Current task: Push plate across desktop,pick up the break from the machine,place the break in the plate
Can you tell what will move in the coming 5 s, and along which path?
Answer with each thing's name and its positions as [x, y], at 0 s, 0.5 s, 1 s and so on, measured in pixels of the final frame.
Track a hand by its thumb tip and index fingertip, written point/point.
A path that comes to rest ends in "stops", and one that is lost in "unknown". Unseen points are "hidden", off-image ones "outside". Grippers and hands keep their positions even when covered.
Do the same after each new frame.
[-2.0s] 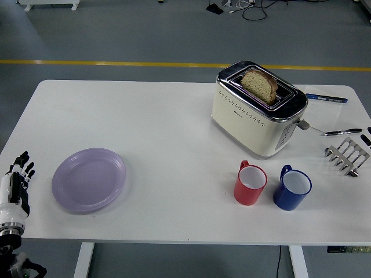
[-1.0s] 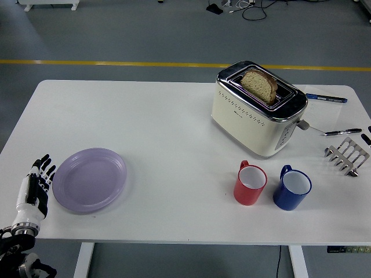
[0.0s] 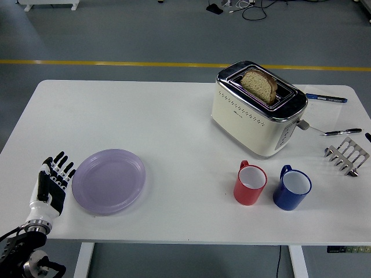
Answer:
purple plate: [109, 182] [126, 185] [142, 188] [157, 190] [168, 192] [171, 193] [172, 193] [174, 194] [179, 196] [186, 198] [189, 199]
left robot hand: [52, 158]/[63, 152] [65, 161]/[78, 156] [79, 162]/[94, 157] [93, 161]/[110, 156] [105, 162]/[124, 158] [110, 159]/[128, 156] [104, 157]/[123, 154] [102, 158]/[120, 155] [116, 162]/[134, 159] [125, 159]/[144, 156] [132, 158]/[151, 156]

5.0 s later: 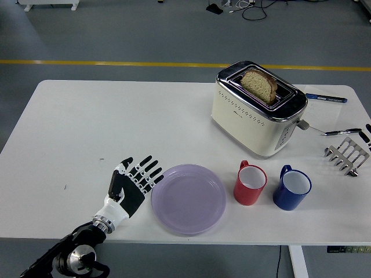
slice of bread: [257, 93] [257, 93] [257, 93] [257, 93] [257, 93] [257, 92] [259, 90] [264, 84] [278, 55] [253, 71] [206, 144]
left robot hand: [132, 158]/[151, 156] [107, 152]/[125, 149] [61, 147]/[81, 141] [49, 142]/[69, 136] [54, 143]/[74, 137] [55, 141]/[75, 135] [55, 141]/[75, 135] [53, 143]/[74, 136] [52, 144]/[73, 138] [54, 148]/[73, 142] [55, 151]/[75, 145]
right robot hand: outside [369, 151]/[362, 111] [350, 93]/[346, 70] [286, 64]/[296, 41] [252, 71]/[260, 45] [248, 83]/[257, 61] [251, 83]/[259, 65] [264, 72]/[268, 60] [281, 35]/[283, 26] [259, 43]/[261, 36] [208, 118]/[209, 109]

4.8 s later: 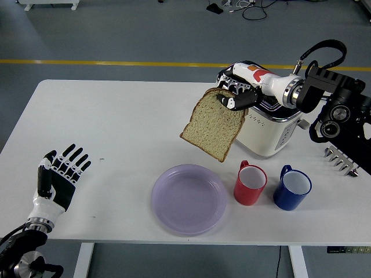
slice of bread: [214, 124] [194, 175] [189, 188] [190, 190] stops
left robot hand: [55, 151]/[75, 144] [56, 152]/[75, 145] [55, 150]/[75, 144] [55, 150]/[75, 145] [53, 149]/[73, 143] [52, 148]/[71, 142] [50, 151]/[70, 144] [60, 148]/[80, 141] [63, 144]/[83, 137] [51, 137]/[71, 130] [41, 133]/[61, 124]
right robot hand: [218, 96]/[219, 87] [194, 150]/[194, 142] [191, 163]/[191, 156] [192, 161]/[190, 149] [179, 128]/[177, 106] [228, 30]/[227, 3] outside outside outside outside outside

